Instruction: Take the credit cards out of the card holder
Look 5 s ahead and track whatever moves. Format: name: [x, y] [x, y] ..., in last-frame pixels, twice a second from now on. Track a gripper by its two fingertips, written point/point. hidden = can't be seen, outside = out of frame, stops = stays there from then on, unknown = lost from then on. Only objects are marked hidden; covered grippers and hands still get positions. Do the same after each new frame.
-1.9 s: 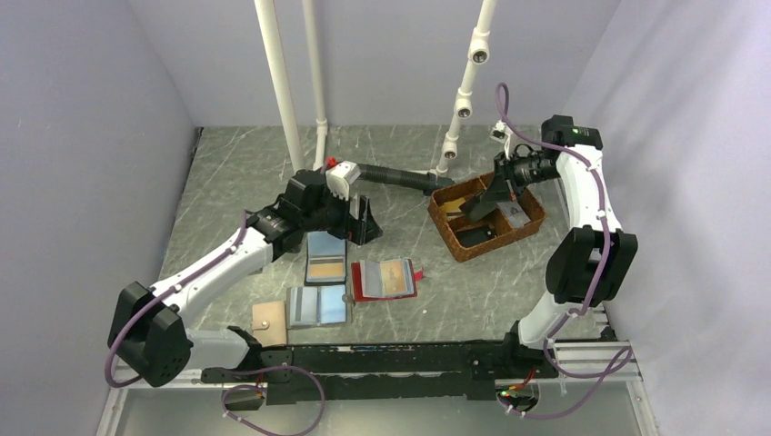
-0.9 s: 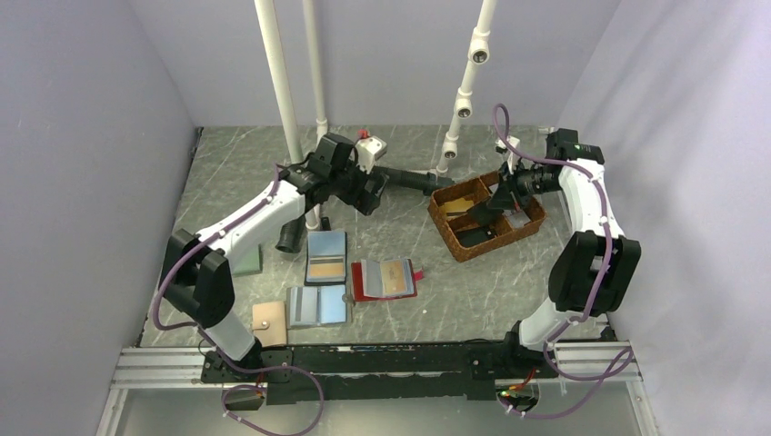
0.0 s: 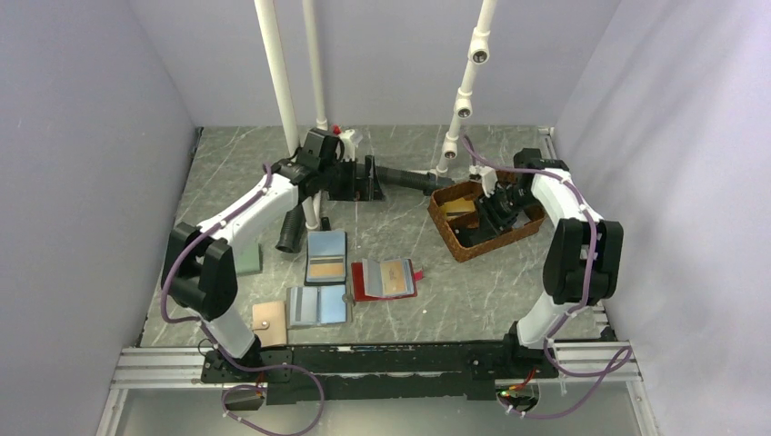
robot's left gripper: [356, 198]/[383, 198] [343, 217]/[370, 214] [342, 239]/[367, 236] [381, 261]/[396, 262] [380, 278]/[397, 277] [378, 283]/[392, 281] [379, 284]/[398, 282] [380, 287]/[402, 284] [380, 288]/[397, 286] [380, 287]/[387, 286] [365, 288]/[374, 286]
robot's right gripper: [479, 238]/[486, 232] [474, 233]/[489, 217] [465, 252]/[477, 230] [442, 264]/[449, 250] [415, 271]/[418, 269] [401, 274]/[405, 274] [399, 275]/[401, 275] [392, 276]/[394, 276] [385, 278]/[388, 279] stops

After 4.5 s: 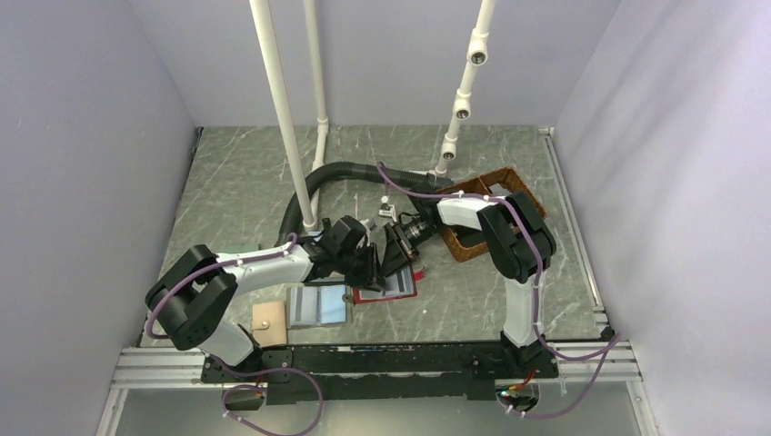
red card holder: [384, 281] [384, 281] [384, 281] [385, 276] [388, 262] [391, 254] [394, 249] stops
robot's left gripper: [380, 288]/[386, 286] [365, 288]/[374, 286] [369, 282]/[371, 281] [374, 278]/[374, 278] [384, 264]/[384, 264] [387, 254]/[387, 254] [392, 250]/[392, 250] [393, 249]/[395, 247] stops
robot's right gripper: [380, 275]/[384, 275] [382, 277]/[386, 277] [384, 276]/[389, 276] [387, 268]/[390, 267] [393, 261]/[395, 261] [395, 255]/[396, 256] [398, 252]/[399, 253] [399, 248]/[399, 248] stops

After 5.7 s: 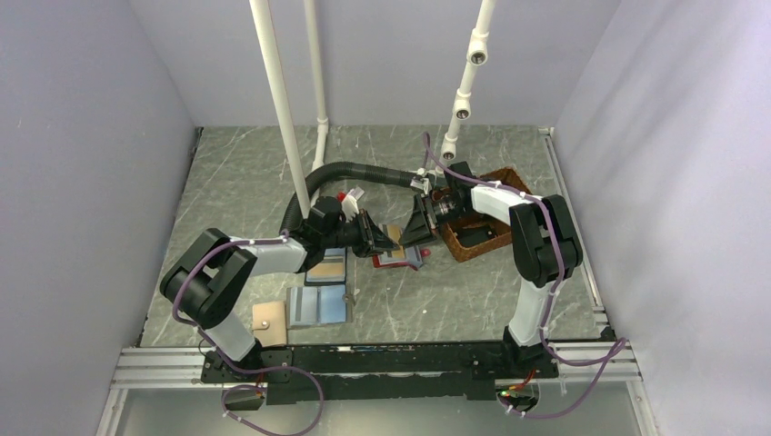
red card holder: [398, 247] [400, 251] [400, 253] [399, 255] [395, 254] [392, 252] [389, 251] [389, 251] [389, 252] [388, 258] [386, 266]
robot's left gripper: [398, 248]/[399, 248] [401, 252]/[402, 251] [401, 254]/[402, 253] [401, 255]/[403, 253] [394, 253]/[398, 249] [387, 251]/[388, 250] [385, 251]/[387, 248] [382, 250]/[383, 249] [379, 255]/[380, 253] [377, 257]/[378, 256] [370, 263]/[370, 263]

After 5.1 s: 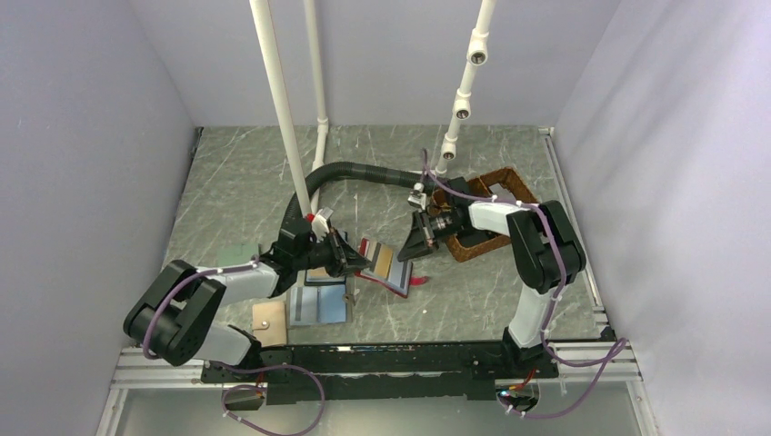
robot's left gripper: [371, 264]/[371, 264] [376, 266]/[378, 264] [379, 271]/[383, 267] [372, 272]/[379, 267] [358, 281]/[368, 276] [356, 277]/[368, 272] [357, 279]/[370, 276] [360, 280]/[371, 278] [368, 283]/[377, 279] [383, 268]/[390, 264] [391, 267]/[398, 263]

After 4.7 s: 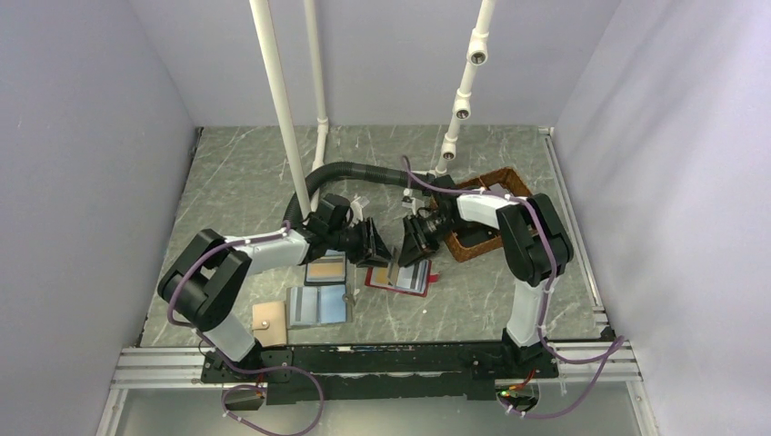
robot's left gripper: [388, 264]/[395, 260] [395, 271]/[402, 267] [403, 275]/[410, 270] [405, 276]/[413, 272] [377, 264]/[387, 258] [372, 278]/[383, 272] [375, 279]/[386, 273] [381, 283]/[392, 277] [391, 270]/[400, 264] [384, 272]/[395, 266] [384, 278]/[397, 271]
robot's right gripper: [399, 264]/[403, 264] [399, 254]/[406, 256] [406, 246]/[412, 246] [401, 256]/[403, 256] [401, 267]/[403, 267] stops

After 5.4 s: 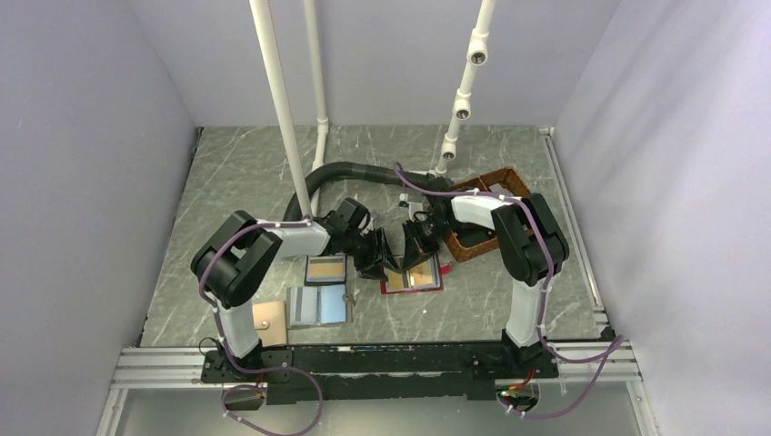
red card holder: [411, 273] [412, 273] [413, 272] [415, 272] [417, 271] [419, 270] [425, 269] [427, 269] [425, 269] [420, 269] [410, 276]
robot's left gripper: [388, 279]/[400, 272] [390, 278]/[402, 270] [391, 277]/[399, 272] [393, 277]/[400, 272] [394, 275]/[403, 269] [396, 275]/[405, 268] [407, 269]/[415, 263] [413, 268]/[420, 263] [416, 268]/[416, 268] [411, 267]/[411, 267] [398, 275]/[398, 275]
robot's right gripper: [404, 268]/[405, 268] [404, 268]/[405, 268] [404, 268]/[405, 268] [410, 254]/[412, 253] [422, 264]/[424, 262] [420, 264]/[422, 263] [420, 266]/[422, 266] [422, 267]/[423, 266] [423, 267]/[424, 266] [416, 265]/[419, 264] [409, 263]/[412, 262]

